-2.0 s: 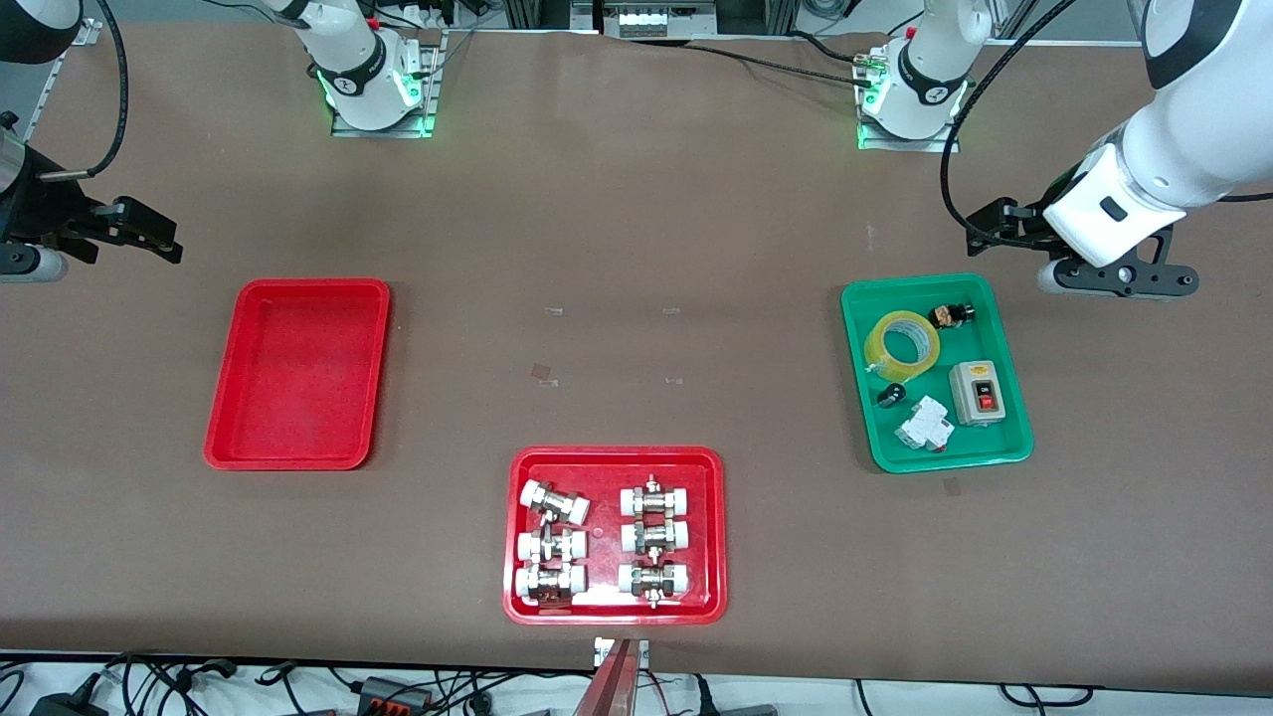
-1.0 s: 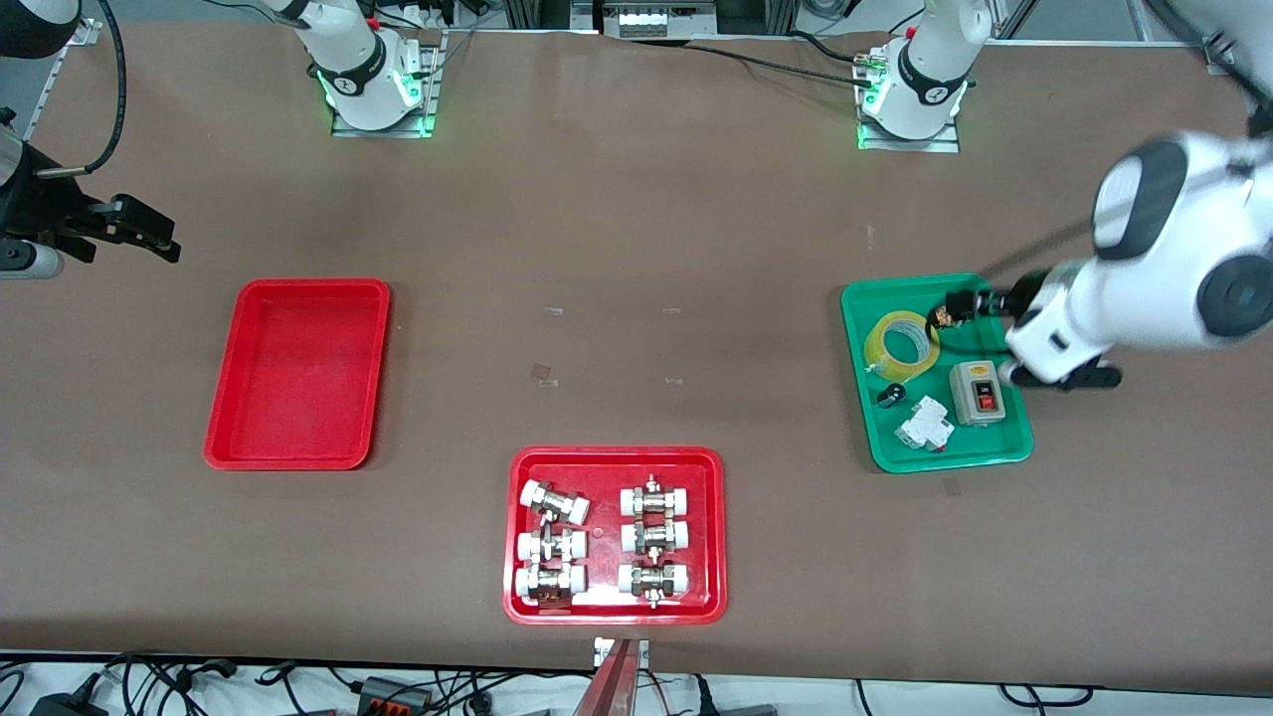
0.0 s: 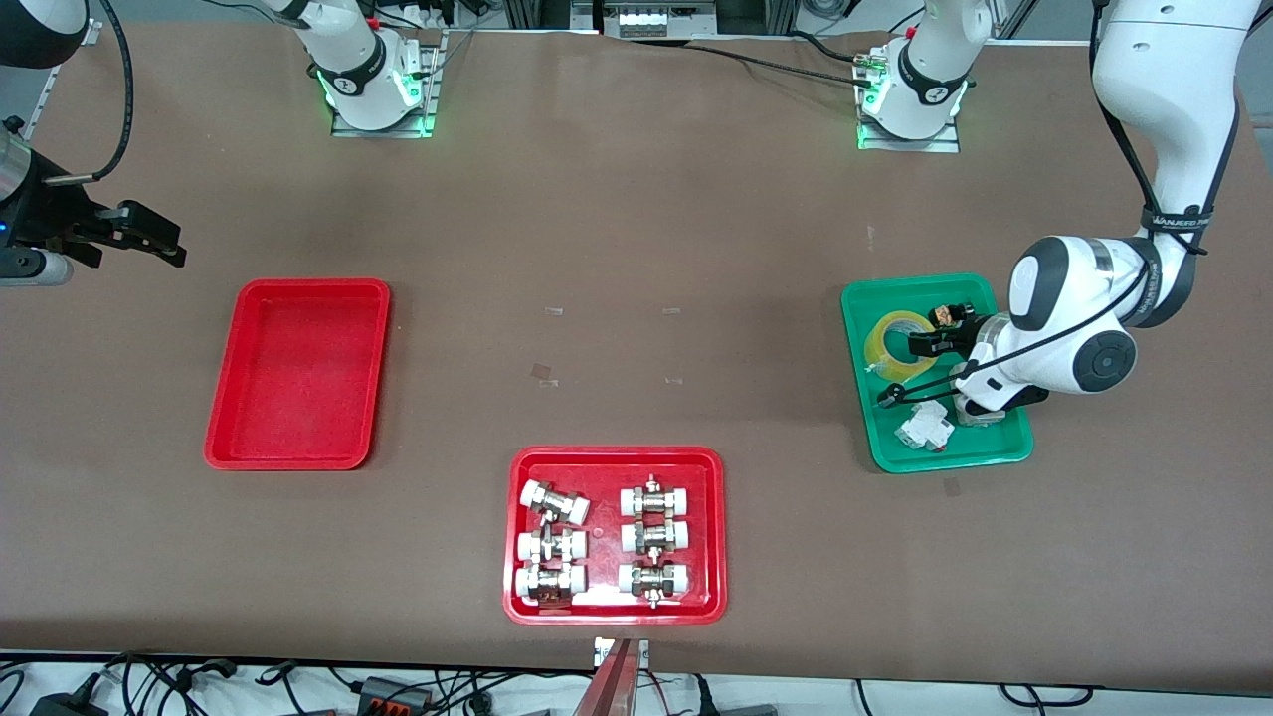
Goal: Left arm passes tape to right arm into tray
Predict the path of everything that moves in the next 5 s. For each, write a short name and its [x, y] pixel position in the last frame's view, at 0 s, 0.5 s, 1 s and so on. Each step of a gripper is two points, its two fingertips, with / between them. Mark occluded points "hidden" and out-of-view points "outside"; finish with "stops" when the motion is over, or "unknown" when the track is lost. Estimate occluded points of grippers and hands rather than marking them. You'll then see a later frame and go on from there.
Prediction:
yellow tape roll: [901, 346] [901, 346] [904, 344] [906, 342] [909, 340] [861, 322] [814, 304] [720, 316] [601, 347] [544, 355] [533, 371]
robot's left gripper: [912, 339]/[963, 328] [906, 336]/[954, 322] [903, 334]/[942, 321] [916, 330]/[927, 326] [930, 331]/[941, 328] [960, 310]/[973, 309] [889, 285]/[903, 288] [719, 318]/[731, 322] [625, 345]/[637, 345] [564, 339]/[575, 336] [552, 355]/[563, 351]
robot's right gripper: [101, 260]/[178, 260] [108, 261]/[184, 260] [106, 261]/[182, 260] [106, 259]/[183, 259] [107, 259]/[183, 258] [107, 259]/[183, 258] [107, 260]/[184, 259] [154, 278]/[223, 275] [244, 303]/[302, 296] [355, 325]/[396, 304] [425, 366]/[447, 329]

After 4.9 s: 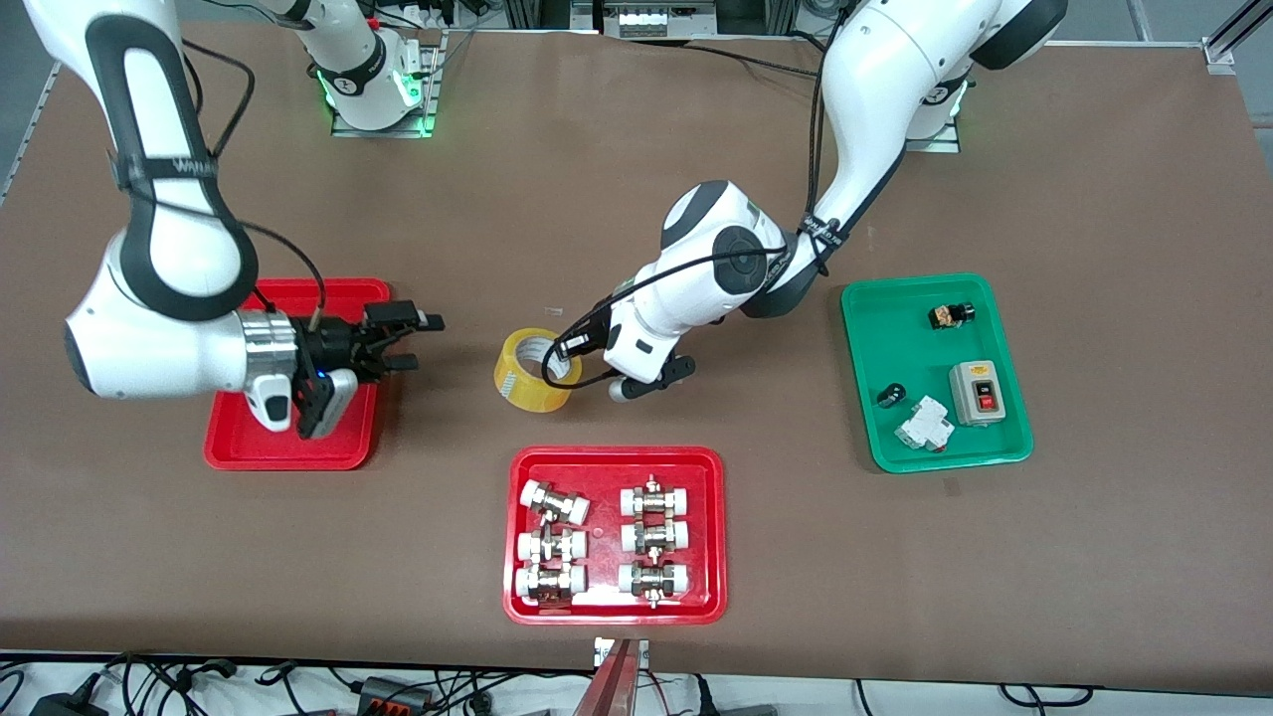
yellow tape roll: [535, 370] [519, 374] [518, 374] [518, 374] [517, 374] [517, 374] [517, 374] [509, 378] [432, 388] [361, 385] [332, 369]
robot's left gripper: [556, 354]/[567, 350] [537, 356]/[548, 352] [536, 358]/[546, 353] [534, 355]/[544, 350] [534, 356]/[545, 351] [534, 356]/[545, 351] [537, 372]/[567, 355] [662, 363]/[720, 345] [864, 349]/[932, 331] [1015, 326]/[1090, 318] [1055, 320]/[1134, 314]
robot's right gripper: [417, 359]/[441, 324] [453, 385]/[469, 345] [477, 402]/[492, 359] [485, 403]/[499, 362] [495, 394]/[503, 369] [495, 394]/[503, 369] [495, 395]/[504, 369] [494, 395]/[503, 370] [417, 407]/[430, 391] [277, 395]/[283, 390] [281, 375]/[287, 373]

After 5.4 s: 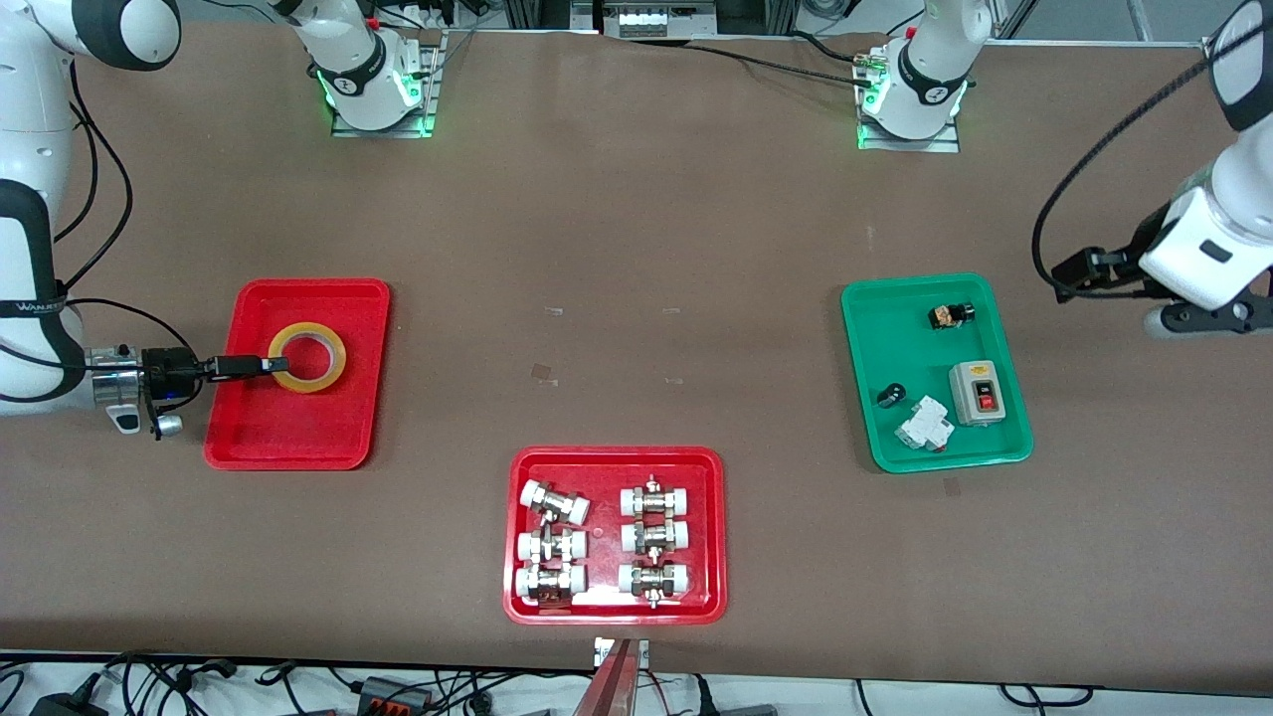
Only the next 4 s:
robot's left gripper: [1059, 294]/[1141, 289] [1054, 266]/[1133, 261] stops
robot's right gripper: [281, 366]/[288, 362] [255, 362]/[278, 352] [190, 382]/[236, 367] [144, 363]/[214, 359] [72, 327]/[151, 326] [56, 318]/[136, 319] [82, 279]/[158, 279] [85, 260]/[161, 259] [87, 259]/[163, 258]

